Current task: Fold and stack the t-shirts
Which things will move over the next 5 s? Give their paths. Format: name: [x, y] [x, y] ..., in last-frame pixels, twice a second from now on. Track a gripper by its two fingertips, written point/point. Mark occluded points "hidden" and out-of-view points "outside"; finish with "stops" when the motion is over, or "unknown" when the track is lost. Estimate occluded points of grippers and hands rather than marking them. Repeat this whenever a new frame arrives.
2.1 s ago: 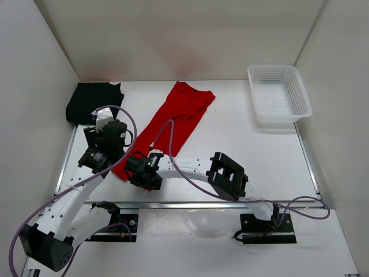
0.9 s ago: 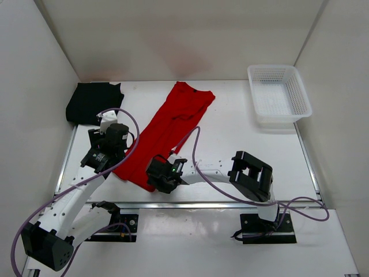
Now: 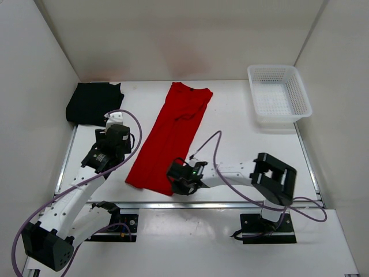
red t-shirt: [171, 141] [185, 144] stops
robot's left gripper: [105, 144]/[123, 142] [136, 154]/[152, 157] [147, 172]/[159, 174] [145, 183]/[156, 180] stops
robot's right gripper: [174, 190]/[174, 190] [213, 190]/[218, 193] [180, 179]/[195, 180] [194, 185]/[202, 184] [189, 189]/[196, 188] [193, 193]/[198, 192] [194, 193]/[194, 193] [190, 191]/[190, 191] [187, 193]/[191, 192] [181, 190]/[185, 189] [188, 192]/[189, 192]

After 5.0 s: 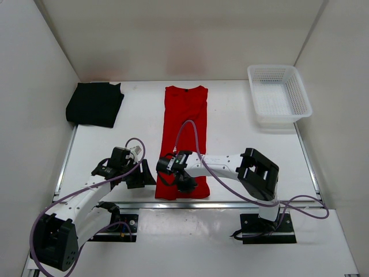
red t-shirt: [184, 144] [184, 144] [184, 144] [184, 144] [184, 144] [184, 144] [184, 144] [184, 144] [184, 144] [184, 140] [184, 133]
robot's left gripper: [144, 185]/[156, 182] [144, 185]/[156, 182] [144, 185]/[156, 183] [144, 186]/[156, 183] [144, 185]/[156, 183] [144, 185]/[156, 183] [146, 187]/[157, 184] [150, 188]/[161, 187] [156, 194]/[163, 193] [159, 198]/[161, 197] [162, 186]/[162, 186]
robot's right gripper: [188, 192]/[189, 192] [186, 193]/[189, 192] [186, 195]/[188, 194] [191, 196]/[192, 196] [189, 194]/[189, 194] [180, 192]/[180, 192] [177, 195]/[184, 193] [210, 192]/[216, 193] [209, 194]/[214, 196] [206, 196]/[207, 196] [204, 181]/[204, 181]

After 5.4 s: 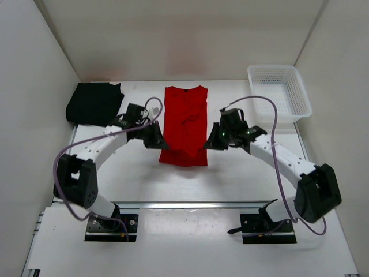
red t-shirt: [184, 127] [184, 122] [184, 122] [184, 122] [184, 122] [184, 122] [184, 125] [182, 138] [178, 150] [176, 153] [175, 149]
robot's left gripper: [168, 148]/[169, 148] [169, 123]/[169, 123] [166, 124]/[168, 123] [149, 119]/[163, 116] [152, 152]/[166, 149] [160, 154]/[167, 151] [163, 155]/[164, 154] [157, 168]/[158, 168] [153, 187]/[154, 186] [155, 156]/[156, 155] [154, 136]/[154, 135]
robot's right gripper: [204, 146]/[204, 146] [203, 121]/[203, 121] [203, 119]/[205, 120] [198, 119]/[201, 119] [203, 144]/[209, 146] [201, 152]/[206, 154] [205, 154]/[205, 154] [201, 169]/[201, 169] [201, 180]/[201, 180] [195, 145]/[195, 145] [195, 134]/[195, 134]

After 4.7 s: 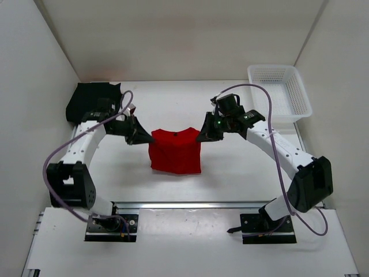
red t-shirt: [175, 151] [174, 147] [175, 141] [176, 139] [176, 139] [176, 139] [182, 139] [173, 131] [150, 112] [128, 104] [104, 97]
robot's left gripper: [154, 141]/[154, 140] [154, 133]/[154, 132] [155, 126]/[156, 125] [143, 121]/[153, 111] [149, 136]/[164, 137] [151, 149]/[165, 146] [164, 148]/[168, 146] [163, 143]/[165, 142] [133, 109]/[134, 109] [114, 93]/[115, 94] [87, 88]/[89, 89]
robot's right gripper: [197, 140]/[197, 140] [195, 128]/[195, 128] [195, 121]/[195, 121] [194, 113]/[197, 114] [199, 126]/[201, 126] [216, 138]/[219, 138] [235, 115]/[236, 116] [237, 100]/[238, 100] [233, 93]/[234, 93] [233, 94]/[234, 95] [227, 91]/[229, 91]

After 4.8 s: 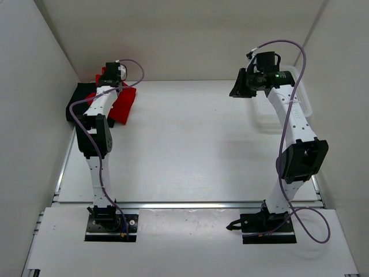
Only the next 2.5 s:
red t-shirt: [114, 99] [100, 99] stops
robot's left gripper: [97, 90]/[98, 91] [74, 91]/[79, 92] [67, 91]/[84, 96] [143, 115]/[159, 125] [152, 174]/[162, 185] [147, 172]/[158, 181]
robot's right gripper: [230, 95]/[232, 95] [221, 90]/[223, 90] [221, 92]/[224, 92] [234, 114]/[254, 115] [240, 159]/[261, 159] [241, 170]/[261, 170]

